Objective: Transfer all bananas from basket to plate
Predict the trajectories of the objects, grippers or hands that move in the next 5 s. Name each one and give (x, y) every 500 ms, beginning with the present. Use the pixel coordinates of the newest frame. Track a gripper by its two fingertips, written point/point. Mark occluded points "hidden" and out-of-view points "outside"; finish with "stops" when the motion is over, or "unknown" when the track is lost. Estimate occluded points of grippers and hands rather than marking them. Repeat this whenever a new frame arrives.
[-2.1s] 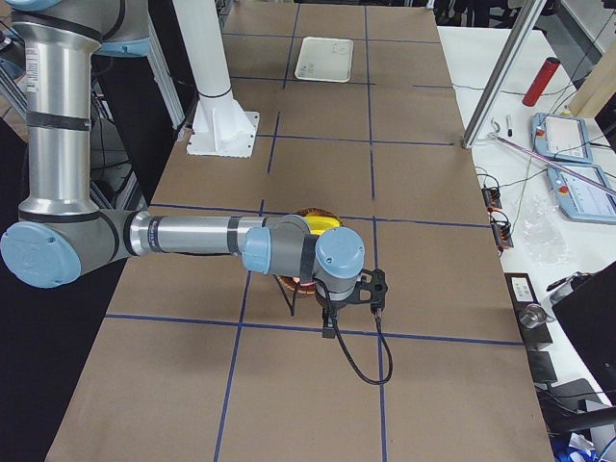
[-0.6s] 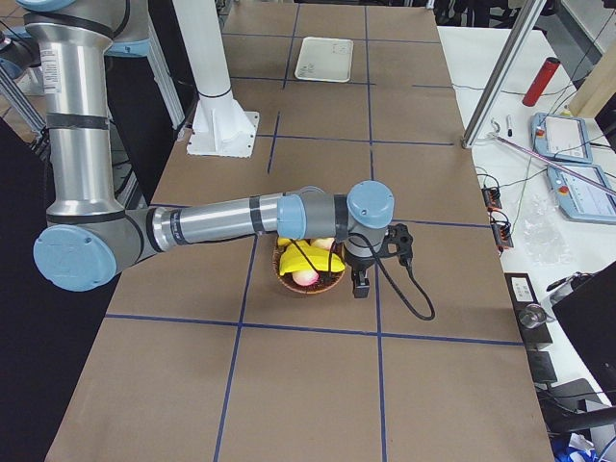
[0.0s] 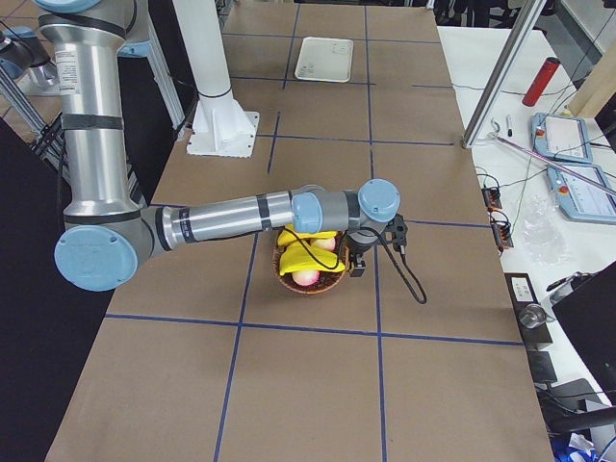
yellow banana: (311, 263) (311, 263) (311, 263) (311, 263) (311, 259) (310, 256) (312, 248) (351, 177) (371, 119) (358, 88) (355, 76)
robot's left gripper: outside outside outside outside outside outside outside outside (365, 7)/(369, 12) (367, 35)/(376, 35) (360, 58)/(376, 50)
robot's right gripper: (347, 240)/(350, 270) (349, 244)/(349, 273) (335, 256)/(335, 285) (328, 255)/(328, 282) (325, 260)/(325, 277) (326, 250)/(326, 261) (323, 235)/(323, 247) (353, 182)/(352, 194) (381, 107)/(379, 117) (363, 74)/(361, 85) (361, 71)/(359, 81)

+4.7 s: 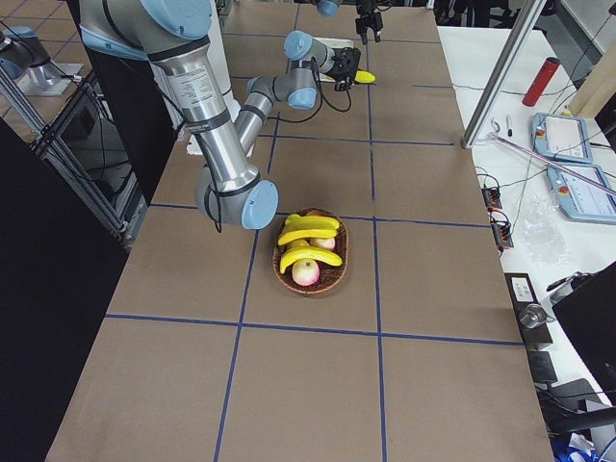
yellow banana: (353, 77) (356, 75) (359, 74) (360, 73) (357, 73) (355, 73) (354, 72) (357, 66) (359, 61) (350, 47) (338, 30)
robot's left gripper: (365, 43)/(377, 42) (356, 61)/(374, 51) (346, 70)/(366, 58) (334, 79)/(355, 68) (332, 79)/(353, 68) (331, 79)/(350, 70) (331, 77)/(342, 72) (343, 70)/(354, 65) (349, 57)/(358, 55) (333, 45)/(338, 45) (335, 26)/(336, 29)
robot's right gripper: (360, 73)/(358, 83) (364, 70)/(361, 81) (368, 70)/(365, 81) (368, 71)/(365, 81) (365, 72)/(362, 82) (362, 70)/(359, 81) (362, 64)/(356, 85) (356, 55)/(350, 82) (355, 63)/(350, 89) (363, 89)/(361, 113) (361, 119)/(362, 139)

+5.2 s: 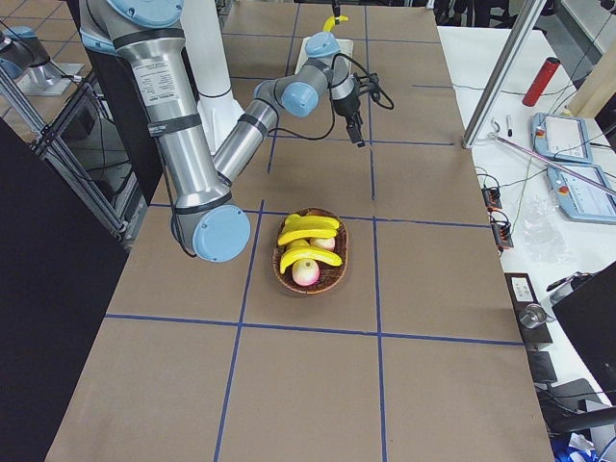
yellow banana: (332, 22) (328, 27) (323, 33) (319, 38) stops
robot's left gripper: (336, 21)/(336, 24) (335, 23)/(336, 25) (332, 31)/(332, 34) (333, 30)/(334, 35) (340, 32)/(341, 37) (350, 27)/(353, 33) (357, 21)/(361, 26) stops
robot's right gripper: (360, 126)/(362, 146) (361, 131)/(363, 151) (360, 133)/(362, 153) (359, 135)/(361, 155) (356, 155)/(360, 175) (350, 181)/(356, 201) (337, 212)/(342, 234) (344, 217)/(348, 242) (336, 214)/(338, 239) (325, 216)/(328, 241) (320, 220)/(322, 242)

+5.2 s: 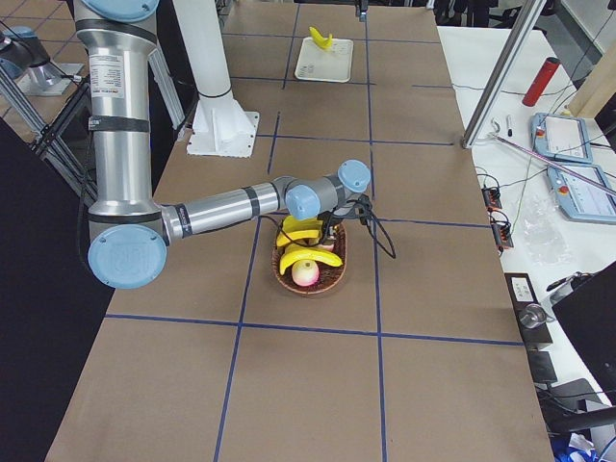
yellow banana: (304, 235) (304, 230) (303, 226) (318, 191) (332, 158) (352, 125) (370, 95) (366, 88) (362, 80) (359, 77) (356, 74)
robot's left gripper: (357, 17)/(361, 22) (357, 17)/(361, 21) (357, 16)/(361, 21) (357, 16)/(361, 21) (357, 23)/(363, 28) (357, 31)/(367, 35) (354, 41)/(367, 44) (353, 57)/(371, 54) (348, 65)/(370, 59) (347, 73)/(370, 68) (339, 78)/(362, 74)
robot's right gripper: (319, 220)/(321, 241) (319, 221)/(320, 234) (321, 213)/(323, 225) (329, 196)/(329, 208) (355, 144)/(354, 156) (378, 104)/(378, 116) (382, 85)/(381, 97) (376, 72)/(373, 84) (370, 70)/(368, 82) (368, 66)/(366, 78) (365, 62)/(364, 73)

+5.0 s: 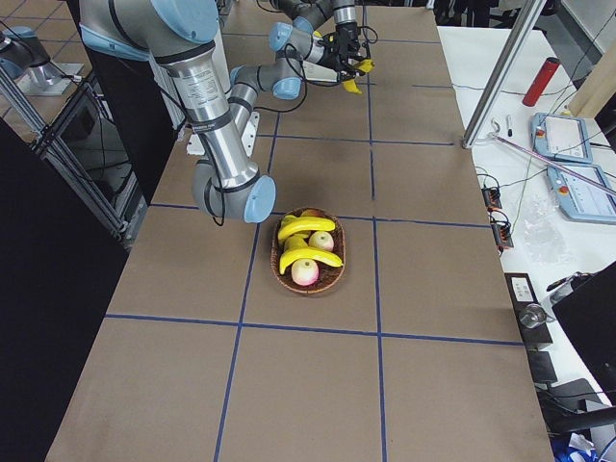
yellow banana: (356, 74) (354, 72) (353, 70) (352, 67) (353, 64) (354, 60) (354, 51) (354, 47) hidden hidden hidden
robot's left gripper: (340, 77)/(363, 73) (333, 82)/(357, 79) (333, 82)/(356, 79) (338, 83)/(352, 81) (341, 83)/(352, 81) (351, 77)/(361, 75) (352, 65)/(361, 65) (344, 59)/(350, 59) (339, 55)/(343, 57) (336, 47)/(338, 51) (334, 49)/(337, 53)
robot's right gripper: (365, 62)/(364, 74) (363, 59)/(363, 71) (361, 58)/(361, 70) (360, 54)/(360, 67) (357, 45)/(356, 69) (353, 39)/(353, 66) (345, 43)/(347, 69) (351, 60)/(352, 84) (358, 82)/(358, 104) (357, 92)/(357, 113) (357, 95)/(356, 117)

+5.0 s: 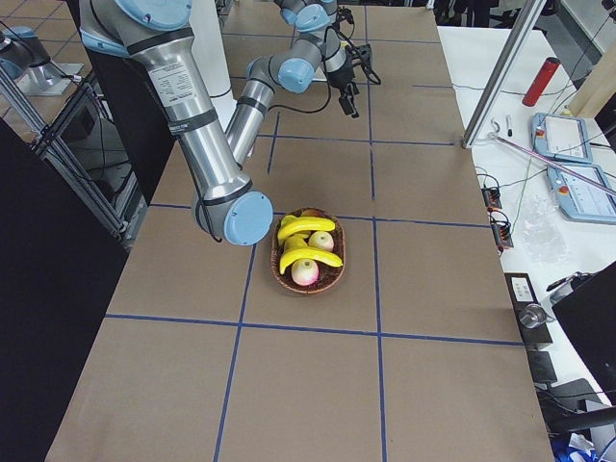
robot's left gripper: (334, 49)/(337, 53) (335, 48)/(337, 53) (336, 47)/(337, 52) (337, 44)/(338, 50) (338, 37)/(340, 50) (340, 29)/(343, 42) stops
robot's right gripper: (357, 95)/(356, 117) (356, 96)/(356, 117) (355, 95)/(354, 116) (355, 94)/(354, 115) (355, 97)/(354, 119) (355, 125)/(356, 146) (349, 166)/(351, 188) (339, 199)/(338, 220) (327, 208)/(327, 227) (319, 215)/(319, 232) (313, 210)/(312, 218)

